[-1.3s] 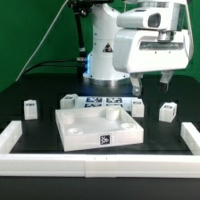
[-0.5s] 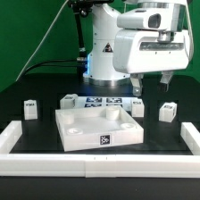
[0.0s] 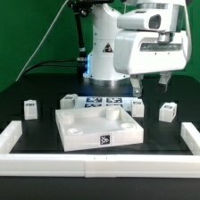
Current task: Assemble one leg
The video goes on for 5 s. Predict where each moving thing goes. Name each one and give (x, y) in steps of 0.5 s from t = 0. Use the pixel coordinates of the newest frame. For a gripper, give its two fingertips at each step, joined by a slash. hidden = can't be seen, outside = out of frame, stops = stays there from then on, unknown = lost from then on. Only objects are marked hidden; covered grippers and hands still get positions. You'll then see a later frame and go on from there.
white square tabletop: (98, 127) (98, 127) (98, 127) (98, 127) (98, 127) (98, 127) (98, 128) (98, 129) (105, 131) (121, 134) (139, 139)
gripper: (140, 97)/(157, 93) (117, 102)/(125, 96) (116, 102)/(121, 96) (105, 105)/(99, 97) (102, 110)/(96, 101) (98, 119)/(93, 109) (97, 119)/(94, 113) (96, 116)/(96, 115) (99, 116)/(98, 115) (124, 121)/(124, 120) (141, 127)/(140, 126)

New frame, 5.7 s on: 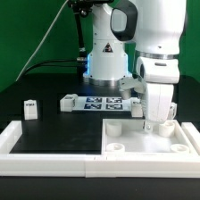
gripper: (147, 128)/(147, 127) (149, 134)/(145, 123) (149, 133)/(145, 122) (150, 108)/(149, 100) (146, 108)/(153, 101) (148, 105)/(170, 102) (156, 104)/(184, 104) (159, 102)/(186, 105) (154, 104)/(181, 106) (148, 102)/(174, 105) (151, 101)/(177, 105)

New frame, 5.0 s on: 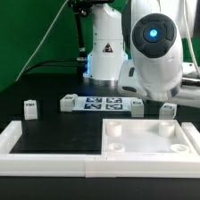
white table leg with tags: (168, 112) (168, 112) (168, 112) (168, 107) (169, 94) (172, 91) (170, 94) (168, 94) (171, 95) (171, 104) (173, 108)
gripper: (151, 101)/(177, 105) (155, 108)/(182, 112) (160, 109)/(177, 111) (163, 109)/(174, 111) (165, 95)/(177, 96) (166, 85)/(179, 86) (163, 91)/(176, 91) (164, 87)/(178, 86) (164, 91)/(178, 89) (161, 97)/(177, 96) (163, 102)/(180, 101)

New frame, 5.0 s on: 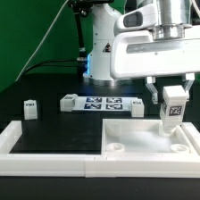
white table leg with tags: (173, 108) (178, 109) (180, 115) (177, 120) (179, 123) (182, 126) (183, 128) stops
gripper: (163, 102)/(180, 101) (168, 104)/(184, 103) (170, 108)/(187, 107) (166, 114)/(182, 114) (168, 116)/(185, 115) (172, 121)/(188, 120) (171, 123)/(189, 122) (162, 124)/(198, 122) (161, 112)/(198, 110) (160, 115)/(197, 112) (160, 120)/(198, 116)

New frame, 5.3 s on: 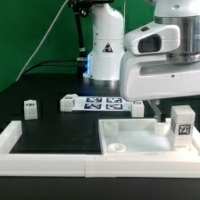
white square tabletop: (147, 141) (149, 141) (152, 140) (153, 141) (153, 141) (153, 141) (153, 141) (152, 141) (151, 141) (151, 141) (152, 141)
white table leg with tags: (183, 128) (183, 129) (184, 129) (185, 130) (185, 130) (184, 130) (184, 130) (184, 130) (183, 130) (185, 130) (187, 130)
gripper: (163, 121)/outside (173, 121)/(191, 119) (174, 120)/(192, 120) (174, 119)/(189, 124) (175, 117)/(184, 124) (170, 114)/(196, 128) (160, 119)/outside (166, 122)/outside (176, 122)/(195, 120) (177, 122)/(195, 121) (179, 120)/(196, 124)

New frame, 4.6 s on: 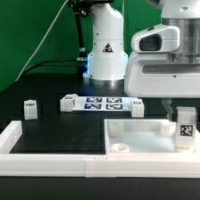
gripper: (179, 121)/(198, 122) (179, 120)/(194, 125) (180, 119)/(188, 126) (181, 117)/(188, 128) (171, 117)/outside (170, 122)/outside (165, 126)/outside (175, 126)/(193, 125) (179, 124)/(197, 126) (181, 123)/(193, 129) (183, 122)/(189, 129)

